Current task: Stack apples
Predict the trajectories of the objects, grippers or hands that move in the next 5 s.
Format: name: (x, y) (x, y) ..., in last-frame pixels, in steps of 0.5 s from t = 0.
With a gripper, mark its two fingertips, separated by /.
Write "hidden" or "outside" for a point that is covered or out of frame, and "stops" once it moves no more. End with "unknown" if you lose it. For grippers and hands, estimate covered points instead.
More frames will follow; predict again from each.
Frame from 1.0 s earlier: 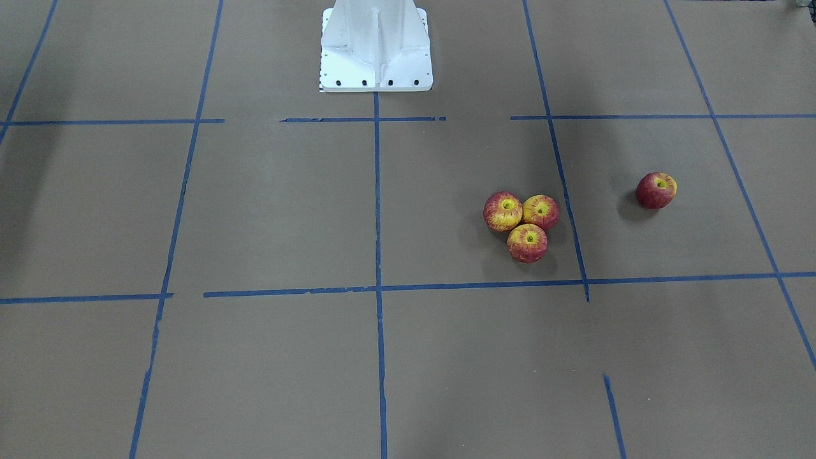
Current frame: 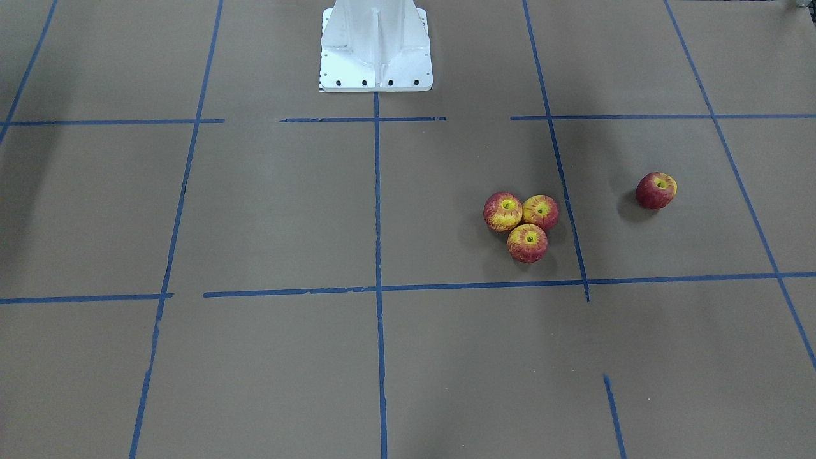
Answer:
red apple: (655, 191) (655, 191) (655, 191) (655, 191) (655, 191) (627, 190) (582, 188) (549, 195) (536, 206) stops
robot's left gripper: outside (763, 192)/(716, 184) (695, 193)/(650, 191) (684, 194)/(640, 193) (678, 196)/(637, 195) (661, 193)/(628, 191) (594, 181)/(562, 177) (555, 203)/(521, 201) (547, 210)/(514, 209) (545, 211)/(511, 211) (550, 209)/(506, 208)

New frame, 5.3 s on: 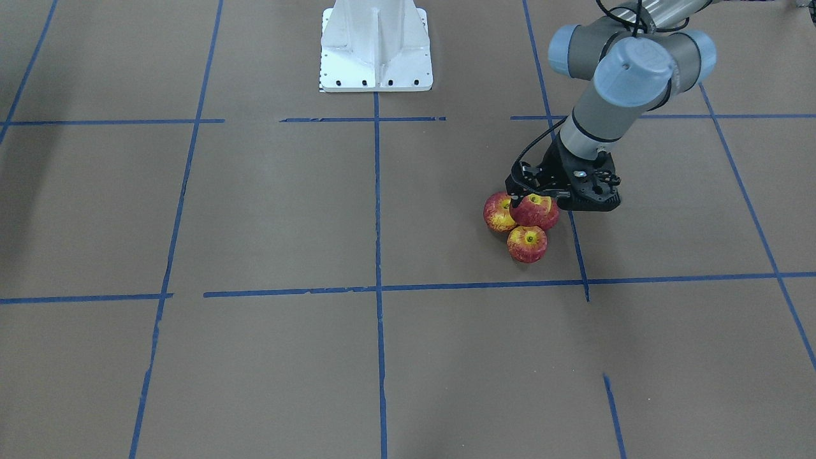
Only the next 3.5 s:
robot's left gripper: (560, 207)/(515, 205) (696, 189)/(644, 181) outside/(798, 163) outside outside outside stops

